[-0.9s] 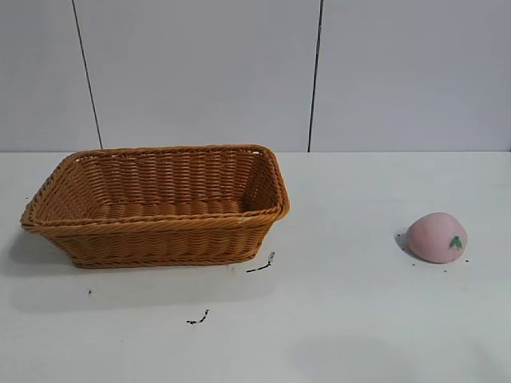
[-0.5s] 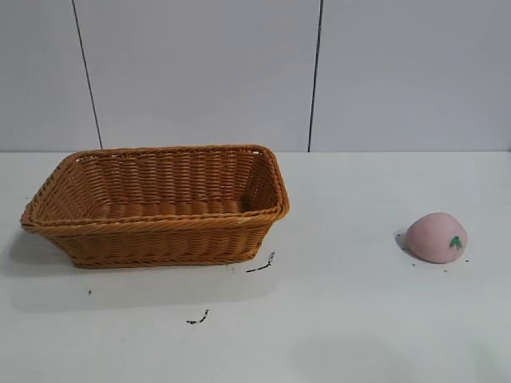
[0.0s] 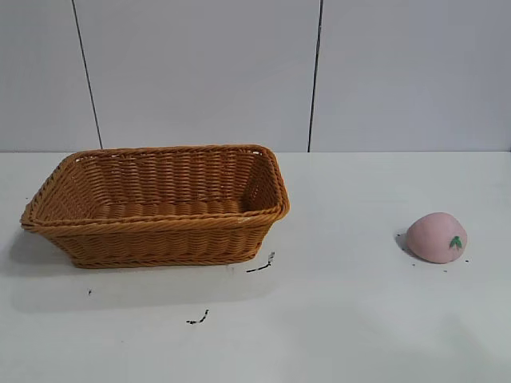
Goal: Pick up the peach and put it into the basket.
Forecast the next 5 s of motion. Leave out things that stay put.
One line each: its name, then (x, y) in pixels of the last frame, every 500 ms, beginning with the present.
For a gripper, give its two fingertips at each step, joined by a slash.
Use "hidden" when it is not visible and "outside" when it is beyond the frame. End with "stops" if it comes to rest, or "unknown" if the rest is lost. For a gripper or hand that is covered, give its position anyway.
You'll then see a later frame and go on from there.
pink peach: (437, 238) (437, 238) (438, 236) (438, 234) (424, 210) (360, 113) (276, 62) (172, 169) (181, 205) (180, 211) (178, 217)
black robot gripper: outside outside outside outside (420, 224)/(436, 215) (356, 128)/(371, 119) (275, 77)/(287, 69) (173, 184)/(184, 173) (198, 203)/(214, 193) (272, 154)/(313, 148) (347, 106)/(411, 102)

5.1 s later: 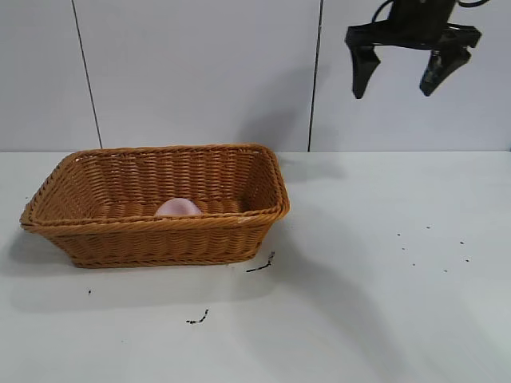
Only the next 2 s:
black robot gripper: (359, 98)/(427, 95) (417, 69)/(482, 66) (485, 56)/(509, 53) outside outside

